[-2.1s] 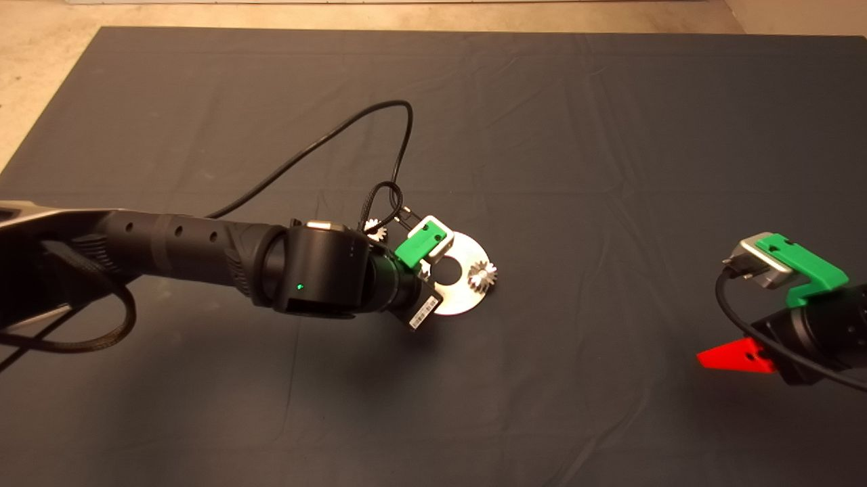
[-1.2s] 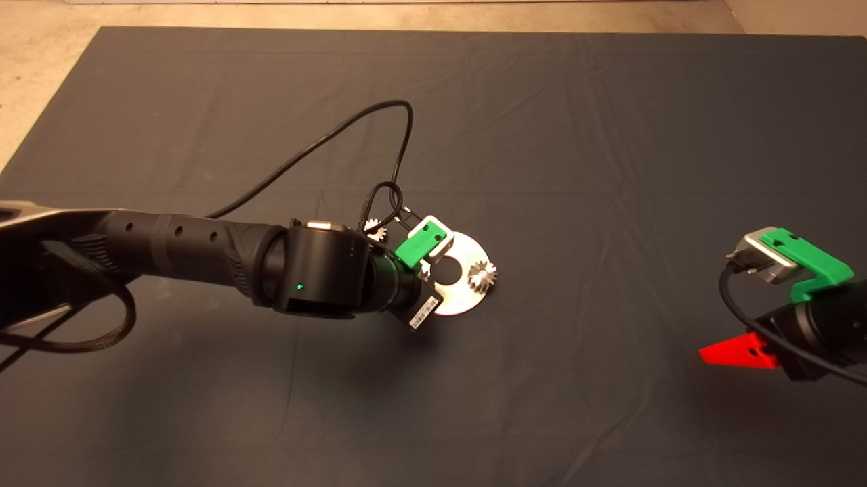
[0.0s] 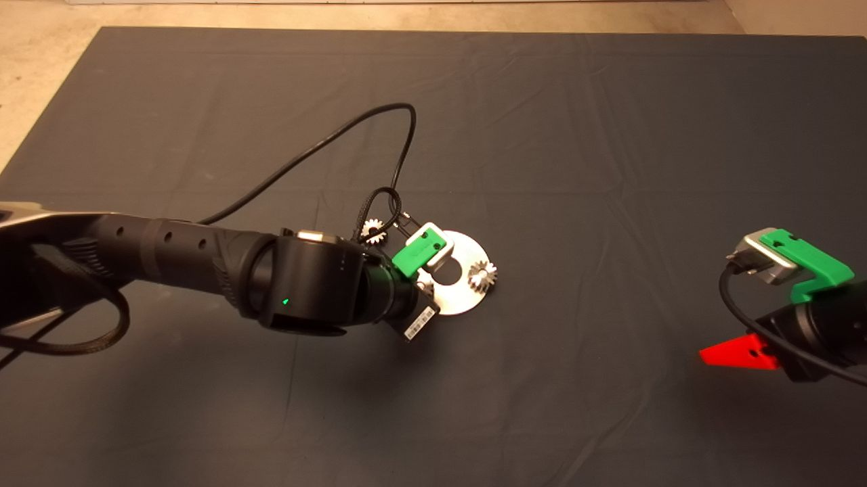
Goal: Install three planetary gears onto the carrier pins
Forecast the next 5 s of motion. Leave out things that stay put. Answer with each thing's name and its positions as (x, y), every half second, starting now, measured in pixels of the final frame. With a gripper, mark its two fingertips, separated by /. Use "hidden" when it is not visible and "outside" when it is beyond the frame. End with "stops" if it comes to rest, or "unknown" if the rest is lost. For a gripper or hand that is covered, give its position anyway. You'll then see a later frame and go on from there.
robot's left gripper: (404, 285)/(426, 305) (370, 264)/(395, 285) (344, 258)/(370, 278) (338, 258)/(365, 277) (301, 259)/(327, 279) (306, 252)/(332, 272) (318, 240)/(343, 257) (327, 234)/(352, 251) (338, 232)/(362, 247) (349, 229)/(373, 244) (352, 233)/(375, 247)
robot's right gripper: (708, 352)/(749, 334) (711, 345)/(752, 328) (715, 345)/(758, 327) (734, 346)/(781, 328) (715, 347)/(758, 324) stops

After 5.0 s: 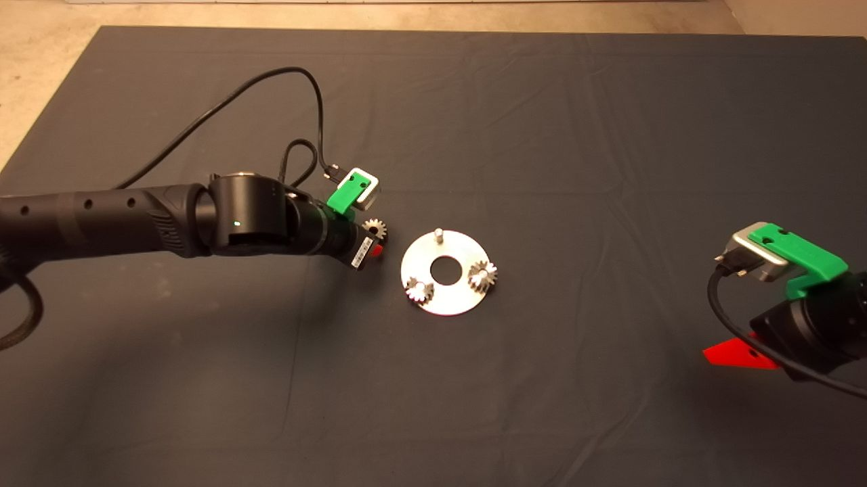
small silver gear: (374, 231) (374, 231) (374, 231) (374, 231) (374, 231) (375, 230) (375, 230) (376, 233) (382, 249) (375, 229) (378, 212)
robot's left gripper: (352, 233)/(375, 247) (355, 227)/(378, 240) (356, 227)/(379, 240) (363, 230)/(387, 243) (366, 230)/(386, 241) (366, 230)/(382, 239) (367, 231)/(381, 239) (369, 232)/(380, 238) (378, 252)/(388, 260) (368, 242)/(377, 251) (376, 217)/(386, 226)

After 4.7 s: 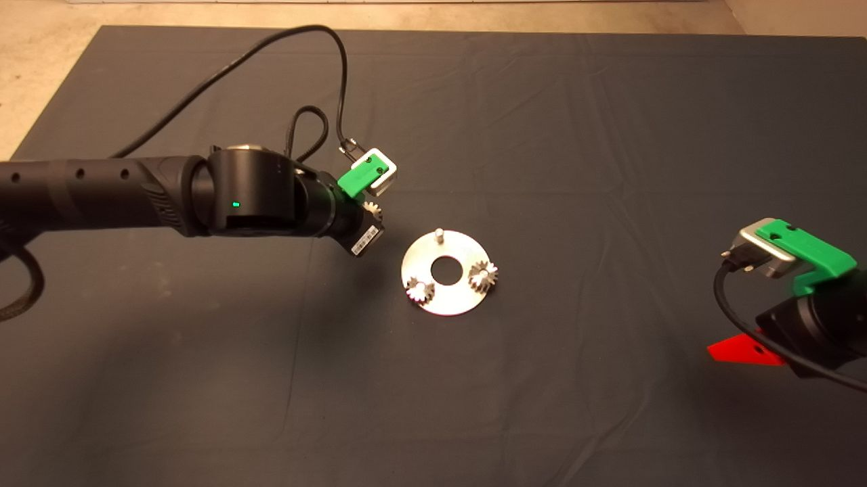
small silver gear: (370, 214) (386, 211) (402, 208) (416, 209) (431, 214) (436, 217) (440, 220) (444, 223) stops
robot's left gripper: (361, 220)/(371, 228) (393, 218)/(402, 226) (396, 210)/(405, 218) (411, 212)/(421, 220) (427, 216)/(436, 224) (429, 224)/(438, 232) (432, 223)/(441, 231) (440, 227)/(449, 235) stops

